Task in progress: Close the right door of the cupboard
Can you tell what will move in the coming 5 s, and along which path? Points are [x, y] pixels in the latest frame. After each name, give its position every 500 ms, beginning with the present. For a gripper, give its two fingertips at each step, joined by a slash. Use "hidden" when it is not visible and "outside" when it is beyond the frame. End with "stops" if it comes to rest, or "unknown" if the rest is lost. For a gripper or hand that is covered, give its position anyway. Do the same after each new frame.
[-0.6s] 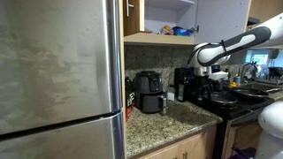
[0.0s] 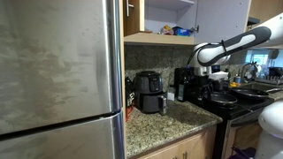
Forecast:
gripper: [209, 100]/[201, 103] [209, 100]/[201, 103] [209, 100]/[201, 103] [204, 91]/[200, 97] [239, 65]/[231, 73] [253, 57]/[241, 64] [281, 42]/[264, 46] [280, 40]/[260, 42] outside/[271, 32] [275, 24]/[258, 19] [251, 25]/[240, 17]

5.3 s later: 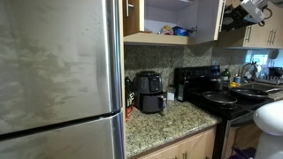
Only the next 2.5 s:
light wooden cupboard door with metal handle: [209, 20] [192, 21] [186, 21] [184, 21] [183, 21] [182, 22]
gripper: [228, 30]/[218, 22] [197, 29]/[188, 19] [218, 40]/[208, 34] [238, 45]/[227, 39] [232, 39]/[222, 33] [228, 34]/[219, 27]

